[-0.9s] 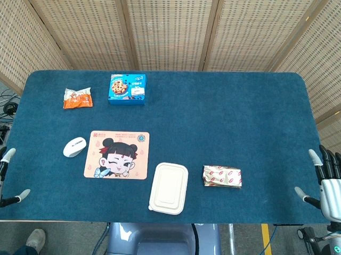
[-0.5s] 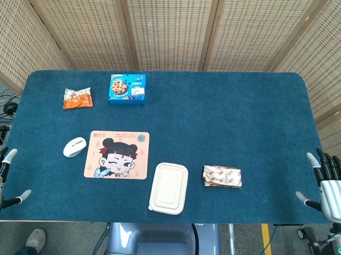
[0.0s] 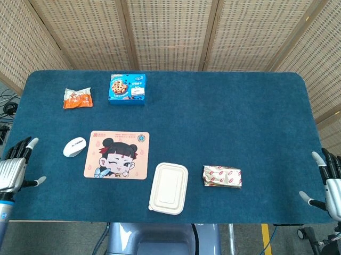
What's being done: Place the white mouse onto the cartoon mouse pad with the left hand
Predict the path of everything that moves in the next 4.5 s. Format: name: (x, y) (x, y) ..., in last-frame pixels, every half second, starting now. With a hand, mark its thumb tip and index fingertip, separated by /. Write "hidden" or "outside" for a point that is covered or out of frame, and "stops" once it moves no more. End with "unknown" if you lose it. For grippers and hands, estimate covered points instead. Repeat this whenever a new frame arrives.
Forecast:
white computer mouse: (75, 147) (75, 147) (75, 147) (76, 146) (83, 145) (98, 147) (112, 153) (113, 155) (115, 157) (116, 158)
left robot hand: (45, 177)/(37, 139) (70, 161)/(63, 129) (76, 158)/(73, 135) (79, 155)/(74, 138) (87, 153)/(81, 137) (103, 155)/(95, 140) (117, 162)/(109, 146) (117, 164)/(110, 149) (120, 163)/(106, 142) (116, 157)/(98, 128)

